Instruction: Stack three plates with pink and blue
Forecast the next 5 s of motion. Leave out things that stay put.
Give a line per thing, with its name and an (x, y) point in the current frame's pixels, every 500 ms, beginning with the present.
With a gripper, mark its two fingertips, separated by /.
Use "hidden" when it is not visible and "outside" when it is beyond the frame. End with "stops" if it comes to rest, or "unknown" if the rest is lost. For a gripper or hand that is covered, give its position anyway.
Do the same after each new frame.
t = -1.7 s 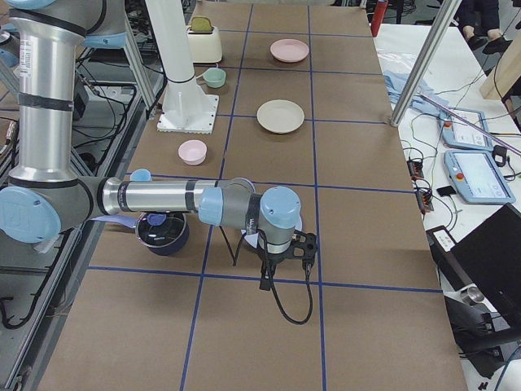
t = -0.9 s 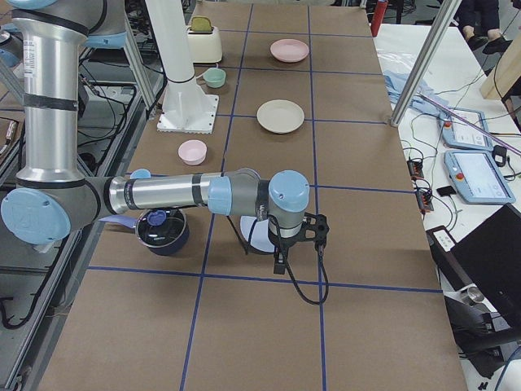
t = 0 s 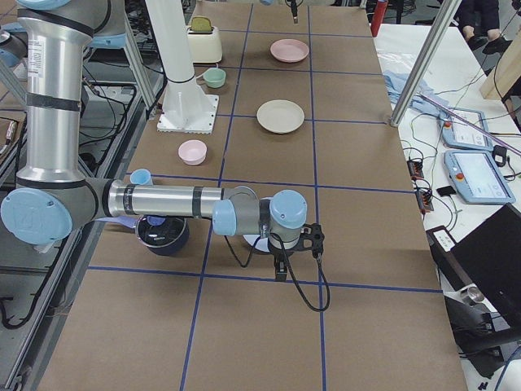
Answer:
pink plate: (289, 51) (289, 51) (289, 51) (289, 49) (289, 47) (290, 44) (296, 44) (305, 48) (300, 67) (294, 83) (286, 96)
robot's left gripper: (295, 20)/(295, 24) (292, 31)/(293, 36) (291, 36)/(292, 41) (289, 42)/(289, 45) (289, 43)/(289, 43) (286, 37)/(286, 37) (297, 34)/(297, 34) (302, 37)/(302, 38) (296, 53)/(296, 53) (287, 75)/(287, 75) (279, 84)/(280, 84)
robot's right gripper: (278, 247)/(279, 275) (277, 247)/(277, 274) (279, 255)/(279, 282) (283, 259)/(281, 286) (282, 259)/(281, 286) (281, 258)/(280, 284) (285, 252)/(283, 276) (282, 243)/(281, 267) (275, 243)/(275, 266) (275, 247)/(275, 260) (276, 248)/(276, 250)

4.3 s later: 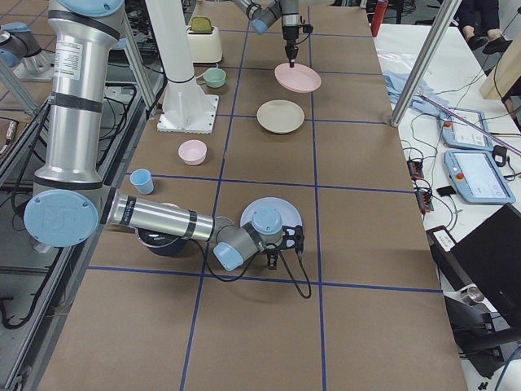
pink plate: (297, 77) (290, 90) (282, 103) (280, 109) (281, 113) stops
blue plate: (271, 225) (273, 219) (274, 213) (277, 201) (282, 187) (285, 168) (288, 142) (289, 118) (285, 113) (280, 108) (280, 110)
robot's left gripper: (290, 68)/(291, 68) (283, 80)/(283, 80) (274, 92)/(274, 92) (273, 95)/(274, 96) (273, 93)/(277, 95) (276, 73)/(281, 77) (284, 52)/(285, 57) (293, 33)/(292, 39) (297, 25)/(294, 32) stops
robot's right gripper: (274, 244)/(274, 265) (275, 250)/(275, 252) (276, 240)/(276, 241) (279, 228)/(279, 230) (282, 216)/(282, 217) (288, 191)/(288, 192) (287, 161)/(287, 162) (285, 132)/(284, 132) (273, 122)/(273, 123) stops

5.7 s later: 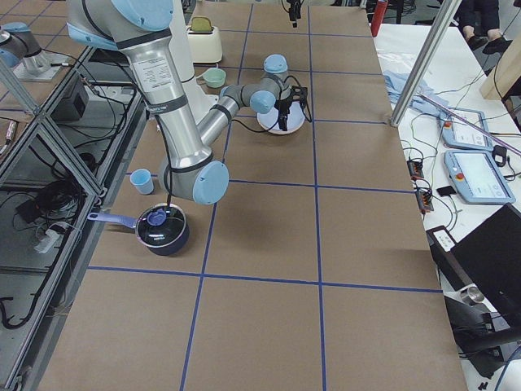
robot's left gripper: (298, 20)/(295, 28) (305, 2)/(299, 10) outside/(301, 1) outside/(299, 4) outside outside stops
robot's right gripper: (287, 117)/(285, 131) (302, 125)/(304, 142) (299, 171)/(305, 191) (283, 208)/(286, 233) (279, 230)/(277, 257) (276, 240)/(272, 267) (276, 245)/(272, 273) stops

